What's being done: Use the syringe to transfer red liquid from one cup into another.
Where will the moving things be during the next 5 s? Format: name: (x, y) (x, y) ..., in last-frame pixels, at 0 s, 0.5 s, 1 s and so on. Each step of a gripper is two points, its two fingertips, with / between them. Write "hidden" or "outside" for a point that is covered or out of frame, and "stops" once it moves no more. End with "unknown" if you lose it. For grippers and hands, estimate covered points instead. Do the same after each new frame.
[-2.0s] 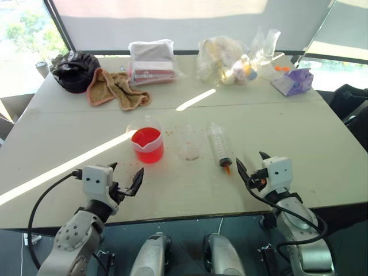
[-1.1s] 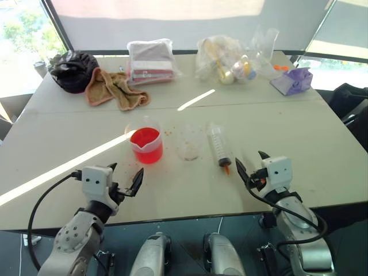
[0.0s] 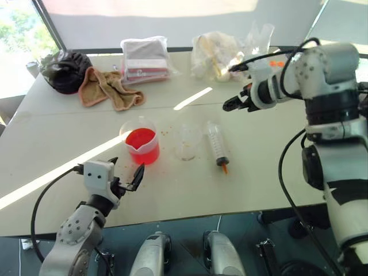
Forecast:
clear syringe with orange tip: (217, 145) (217, 145) (224, 135) (232, 122) (218, 84) (166, 81) (114, 79) (124, 106) (120, 112) (121, 117) (123, 117)
left gripper: (118, 157)/(144, 163) (114, 159)/(141, 164) (114, 159)/(141, 165) (113, 160)/(140, 165) (111, 153)/(138, 162) (90, 130)/(119, 141) (68, 106)/(100, 121) (78, 59)/(103, 75) (79, 62)/(105, 85) (90, 69)/(109, 89) (106, 83)/(110, 89)
right gripper: (223, 109)/(242, 104) (207, 134)/(226, 128) (214, 129)/(231, 125) (224, 120)/(238, 116) (214, 84)/(225, 81) (160, 87)/(175, 80) (106, 91)/(124, 79) (118, 113)/(132, 102) (114, 120)/(128, 109) (115, 126)/(129, 114) (117, 125)/(131, 113)

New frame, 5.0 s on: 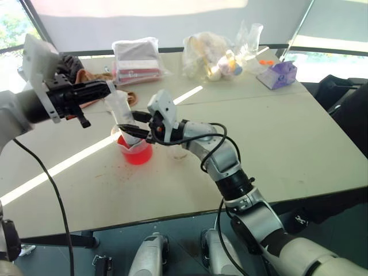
clear syringe with orange tip: (123, 117) (125, 110) (126, 106) (126, 105) (126, 106) (125, 106) (126, 104) (128, 97) (129, 90) (139, 78) (165, 80)
left gripper: (106, 83)/(110, 89) (109, 73)/(113, 79) (111, 65)/(115, 71) (112, 62)/(116, 67) (111, 62)/(116, 67) (111, 62)/(115, 68) (104, 68)/(109, 74) (86, 84)/(95, 89) (68, 100)/(81, 104) (80, 92)/(93, 97) (112, 69)/(123, 75)
right gripper: (117, 125)/(131, 113) (118, 118)/(133, 107) (121, 115)/(135, 106) (121, 116)/(135, 107) (121, 118)/(135, 108) (121, 118)/(135, 109) (121, 116)/(136, 107) (122, 111)/(137, 101) (124, 106)/(139, 96) (133, 94)/(149, 85) (158, 94)/(173, 87)

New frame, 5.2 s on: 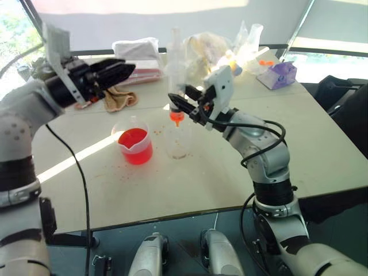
clear syringe with orange tip: (176, 81) (175, 87) (176, 90) (177, 93) (178, 96) (178, 100) (181, 100) (186, 98) (187, 97) (185, 95) (197, 77)
left gripper: (125, 60)/(136, 66) (155, 49)/(165, 53) (168, 50)/(174, 55) (172, 52)/(177, 57) (174, 56)/(178, 59) (175, 62)/(178, 65) (176, 65)/(180, 67) (177, 70)/(180, 72) (177, 71)/(180, 73) (163, 70)/(169, 75) (149, 81)/(158, 89)
right gripper: (168, 94)/(183, 87) (167, 101)/(182, 94) (168, 103)/(183, 97) (168, 105)/(184, 99) (168, 107)/(184, 101) (169, 109)/(184, 103) (171, 108)/(187, 102) (177, 104)/(193, 99) (178, 102)/(194, 97) (176, 100)/(192, 94) (187, 81)/(205, 75)

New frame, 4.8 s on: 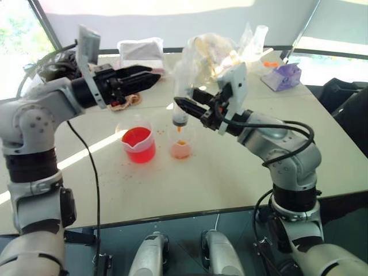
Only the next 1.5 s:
clear syringe with orange tip: (183, 94) (217, 52) (227, 112) (223, 139)
left gripper: (152, 69)/(161, 76) (144, 100)/(154, 108) (143, 108)/(154, 116) (144, 111)/(154, 119)
right gripper: (174, 98)/(190, 91) (208, 56)/(227, 50) (219, 110)/(233, 105) (212, 136)/(230, 131)

